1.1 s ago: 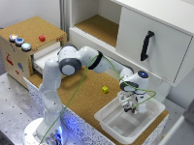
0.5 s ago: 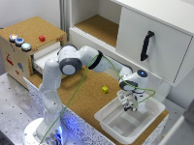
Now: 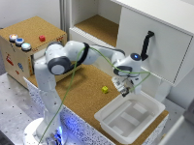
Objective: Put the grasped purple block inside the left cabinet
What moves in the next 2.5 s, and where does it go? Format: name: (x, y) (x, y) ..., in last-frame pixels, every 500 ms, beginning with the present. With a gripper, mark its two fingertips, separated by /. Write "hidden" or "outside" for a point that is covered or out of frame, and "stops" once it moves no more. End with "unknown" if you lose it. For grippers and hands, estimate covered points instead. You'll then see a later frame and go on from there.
gripper: (132, 91)/(130, 88) (116, 75)/(113, 72) (101, 58)/(97, 56) (92, 43)/(88, 42) (94, 35)/(90, 33) (101, 31)/(98, 30)

